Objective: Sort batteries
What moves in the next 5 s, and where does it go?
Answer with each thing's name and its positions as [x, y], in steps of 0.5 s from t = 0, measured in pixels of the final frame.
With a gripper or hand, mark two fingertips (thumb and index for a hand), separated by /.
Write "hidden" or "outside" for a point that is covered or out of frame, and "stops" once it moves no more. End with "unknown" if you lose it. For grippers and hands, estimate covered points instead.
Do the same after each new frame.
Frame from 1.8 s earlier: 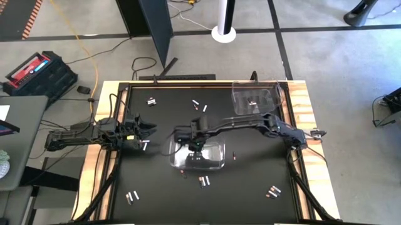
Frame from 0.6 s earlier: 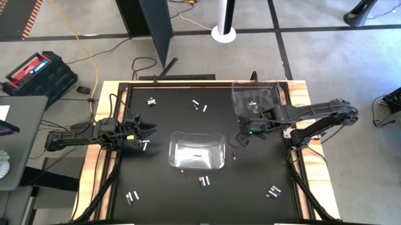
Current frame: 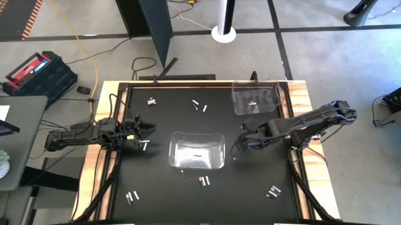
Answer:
right gripper: [242, 125]/[236, 141] [240, 142]/[234, 157] [239, 146]/[232, 161] [239, 150]/[233, 162] [237, 154]/[232, 160] [236, 154]/[233, 158] [238, 152]/[236, 155] [240, 151]/[238, 153] [245, 122]/[243, 125] [249, 94]/[248, 96] [250, 96]/[248, 98]

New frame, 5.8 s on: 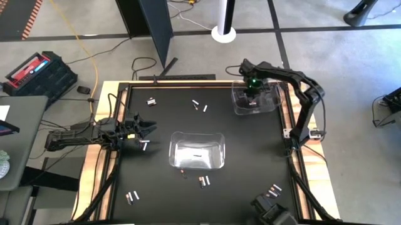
left gripper: [157, 128]/[157, 122] [157, 128]/[157, 122] [157, 127]/[156, 122] [157, 126]/[156, 121] [159, 121]/[157, 116] [167, 113]/[165, 108] [181, 105]/[180, 99] [185, 105]/[188, 102] [181, 96]/[186, 94] [177, 86]/[183, 84] [184, 92]/[190, 90]
right gripper: [250, 99]/[249, 101] [251, 98]/[247, 102] [252, 97]/[248, 103] [252, 95]/[250, 103] [250, 113]/[247, 118] [248, 127]/[244, 131] [247, 130]/[244, 134] [247, 131]/[243, 135] [246, 132]/[242, 136] stops

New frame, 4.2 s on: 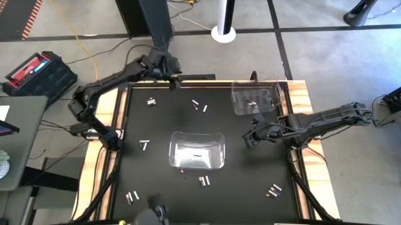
left gripper: [174, 87]/[180, 84] [179, 86]/[186, 83] [188, 99]/[194, 97] [192, 103]/[198, 102] [195, 104]/[201, 103] [198, 105]/[205, 104] [200, 107]/[206, 105] [201, 109]/[208, 107] stops
hand on the left: outside [152, 211]/[151, 204] [174, 212]/[171, 207] [184, 212]/[183, 208] [184, 217]/[184, 213] [183, 223]/[184, 218] outside outside outside outside outside

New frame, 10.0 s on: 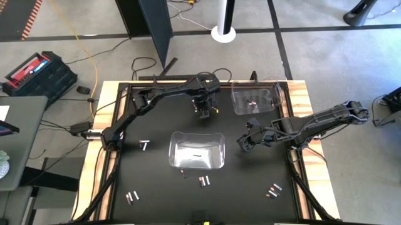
left gripper: [199, 109]/[207, 109] [199, 108]/[206, 108] [198, 108]/[205, 108] [200, 108]/[203, 108] [200, 108]/[202, 108] [199, 104]/[202, 103] [192, 119]/[195, 119] [197, 137]/[199, 136] [196, 141]/[198, 141] [195, 146]/[197, 146] [194, 151]/[196, 151]

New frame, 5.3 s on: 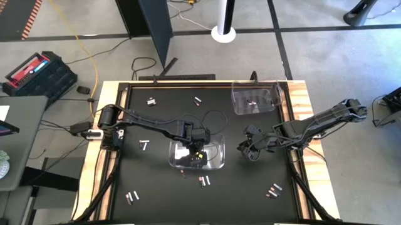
left gripper: [193, 151]/[197, 151] [194, 149]/[200, 149] [202, 139]/[208, 139] [204, 131]/[210, 131] [199, 119]/[206, 119] [189, 100]/[196, 100] [175, 85]/[182, 84] [177, 85]/[183, 83] [186, 96]/[193, 94] [193, 103]/[200, 101] [194, 103]/[200, 101]
right gripper: [241, 144]/[237, 149] [241, 144]/[237, 149] [241, 144]/[237, 149] [241, 144]/[237, 149] [240, 144]/[236, 148] [241, 143]/[237, 147] [242, 140]/[238, 144] [241, 133]/[238, 138] [240, 134]/[237, 139] [240, 136]/[237, 140] [240, 137]/[237, 142]
hand on the left: outside outside outside outside outside [168, 223]/[176, 216] [140, 209]/[143, 200] [143, 212]/[147, 204] [163, 214]/[168, 208] [177, 215]/[182, 208] [178, 215]/[184, 206]

